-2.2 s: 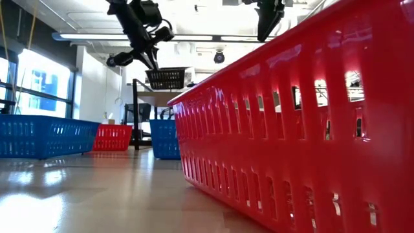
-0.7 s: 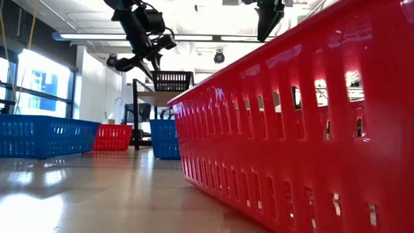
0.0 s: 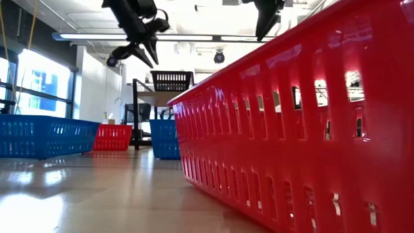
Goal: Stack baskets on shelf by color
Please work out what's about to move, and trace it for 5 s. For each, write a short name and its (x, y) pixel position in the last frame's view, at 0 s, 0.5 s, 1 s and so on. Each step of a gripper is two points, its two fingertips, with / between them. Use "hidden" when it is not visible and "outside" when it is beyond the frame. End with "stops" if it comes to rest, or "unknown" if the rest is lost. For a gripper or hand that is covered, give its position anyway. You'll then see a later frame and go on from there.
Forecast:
robot's left gripper: (151, 66)/(156, 64) (151, 40)/(153, 37) (145, 32)/(147, 27) (147, 36)/(148, 32) (147, 36)/(148, 32) (147, 36)/(148, 32) (147, 36)/(148, 32) (147, 36)/(148, 32) (147, 36)/(149, 32) (145, 40)/(147, 36) (138, 56)/(141, 52)
robot's right gripper: (258, 37)/(259, 40) (263, 41)/(264, 44) (258, 55)/(260, 58) (258, 63)/(260, 65) (253, 48)/(255, 50) (280, 45)/(282, 47) (271, 59)/(270, 62) (275, 75)/(274, 76) (279, 75)/(278, 77) (275, 59)/(276, 61) (276, 47)/(279, 51)

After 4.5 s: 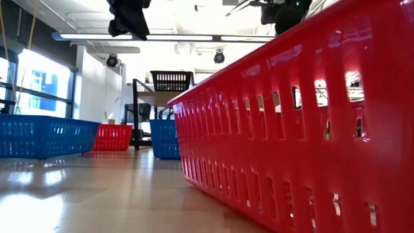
red plastic basket: hidden hidden hidden hidden hidden hidden hidden hidden hidden (250, 96) (228, 70)
blue plastic basket: (179, 139) (179, 139) (179, 139) (179, 139) (179, 139) (179, 139) (179, 139) (173, 139) (165, 139) stops
robot's left gripper: (145, 40)/(147, 36) (138, 56)/(141, 52) (134, 70)/(135, 67) stops
robot's right gripper: (275, 59)/(276, 61) (276, 47)/(279, 51) (279, 51)/(283, 56) (304, 76)/(311, 78) (302, 104)/(309, 107) (301, 120)/(310, 124) (294, 127)/(304, 131) (291, 135)/(292, 135) (280, 117)/(280, 117) (254, 79)/(254, 79) (248, 63)/(248, 63)

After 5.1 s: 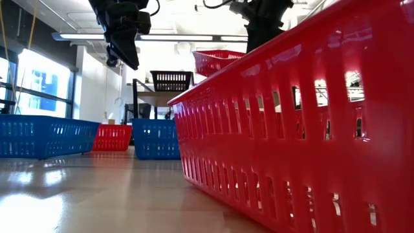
red plastic basket: (223, 65) (222, 50) (220, 62) (219, 72) (219, 78) stops
robot's left gripper: (136, 69)/(137, 66) (142, 67)/(143, 64) (142, 67)/(143, 64) (144, 66)/(144, 63) stops
robot's right gripper: (248, 60)/(248, 60) (239, 49)/(239, 49) (236, 64)/(236, 64) (236, 72)/(236, 72) (237, 77)/(237, 77) (236, 79)/(236, 79) (232, 76)/(236, 79) (233, 66)/(236, 68) (228, 65)/(229, 65) (227, 68)/(227, 68) (231, 75)/(231, 75)

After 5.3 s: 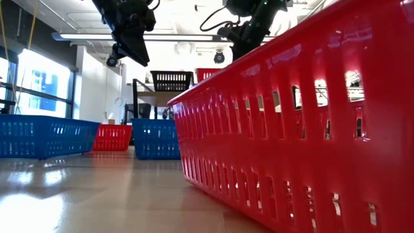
blue plastic basket: (40, 137) (40, 137) (40, 137) (40, 137) (40, 137) (40, 137) (40, 137) (40, 137) (40, 137) (43, 128) (61, 92)
robot's left gripper: (146, 66)/(147, 62) (146, 66)/(147, 62) (135, 68)/(136, 64) (120, 65)/(120, 60) (70, 55)/(65, 49) (30, 39)/(20, 29) (17, 73)/(2, 65) outside outside (1, 120)/(1, 119) (34, 48)/(34, 47)
robot's right gripper: (232, 76)/(232, 76) (231, 72)/(231, 72) (238, 51)/(238, 51) (253, 44)/(253, 44) (251, 36)/(251, 36) (250, 34)/(250, 34) (250, 34)/(250, 34) (250, 34)/(250, 34) (249, 33)/(249, 33) (249, 31)/(249, 31) (242, 19)/(244, 26)

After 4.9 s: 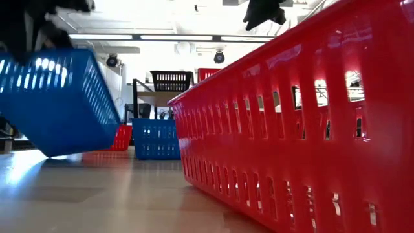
blue plastic basket: (57, 101) (75, 58) (104, 47) (129, 40) (138, 51) (143, 56) (145, 58) (145, 57) (147, 56) (157, 57) (168, 58)
robot's left gripper: (27, 63)/(26, 63) (43, 23)/(43, 23) (68, 18)/(68, 18) (102, 32)/(102, 32) (114, 52)/(114, 52) (121, 51)/(121, 51) (122, 51)/(122, 51) (123, 50)/(122, 51) (114, 55)/(106, 57) (119, 35)/(108, 36) (114, 24)/(103, 25)
robot's right gripper: (244, 23)/(246, 29) (241, 17)/(244, 25) (235, 16)/(240, 25) (226, 26)/(233, 34) (204, 32)/(212, 40) (176, 35)/(184, 45) (168, 48)/(177, 57) (172, 54)/(173, 55) (175, 57)/(175, 57) (188, 70)/(188, 70) (198, 54)/(198, 54)

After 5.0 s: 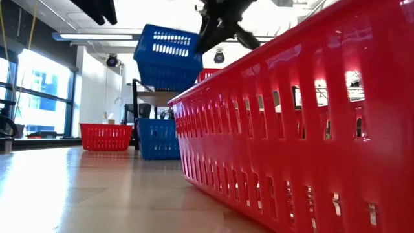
blue plastic basket: (168, 58) (199, 44) (230, 30) (244, 37) (258, 44) (272, 52) (267, 40) (263, 39) (260, 56) (260, 64) hidden
robot's left gripper: (114, 24)/(103, 25) (113, 18)/(107, 18) (117, 27)/(115, 27) (117, 34)/(116, 34) (116, 38)/(116, 39) stops
robot's right gripper: (198, 54)/(198, 54) (222, 30)/(222, 30) (247, 30)/(247, 30) (260, 39)/(260, 39) (268, 43)/(268, 43) (284, 49)/(284, 49) (276, 43)/(276, 43) (277, 36)/(277, 36) (278, 53)/(278, 53) (277, 59)/(277, 59) (274, 67)/(274, 67)

